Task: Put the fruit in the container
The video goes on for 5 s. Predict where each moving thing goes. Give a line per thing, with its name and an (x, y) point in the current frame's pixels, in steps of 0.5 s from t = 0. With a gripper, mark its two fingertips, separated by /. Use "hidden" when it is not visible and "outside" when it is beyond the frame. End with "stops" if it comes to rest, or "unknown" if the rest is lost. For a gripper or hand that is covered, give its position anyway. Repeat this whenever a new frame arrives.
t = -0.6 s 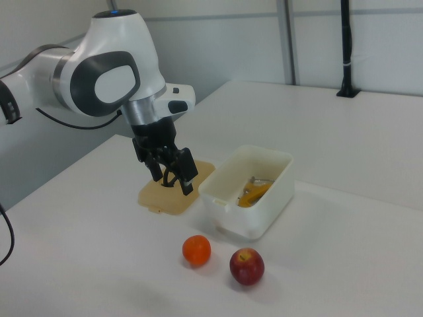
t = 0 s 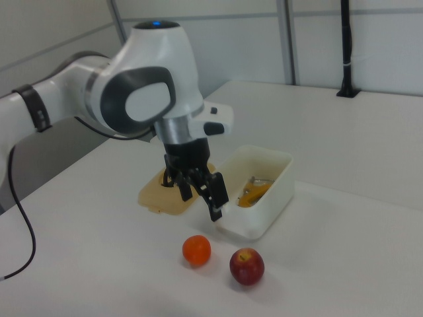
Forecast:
red apple: (247, 267) (246, 266) (245, 265) (241, 251) (235, 222) (236, 205) (244, 205) (249, 205) stops
orange: (196, 250) (196, 250) (196, 250) (196, 250) (196, 250) (196, 250) (196, 250) (196, 250) (196, 250) (196, 247) (195, 233)
gripper: (216, 217)/(189, 199) (246, 255)/(219, 240) (255, 266)/(228, 252) (257, 269)/(231, 255) (252, 244)/(227, 233) (243, 181)/(219, 180) (251, 173)/(229, 167) (224, 187)/(201, 180) (202, 225)/(173, 223) (206, 250)/(178, 249) (207, 253)/(184, 251)

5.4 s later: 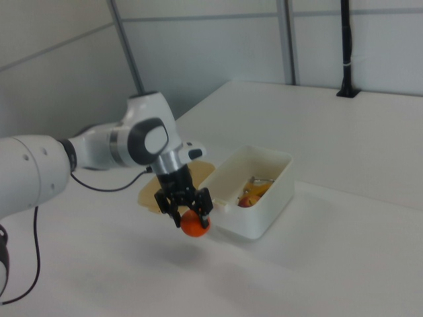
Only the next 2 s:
orange: (195, 223) (207, 203) (219, 184) (223, 193) (225, 206)
gripper: (206, 228)/(182, 227) (210, 191)/(187, 190) (227, 179)/(207, 174) (227, 190)/(203, 183) (194, 194)/(170, 186)

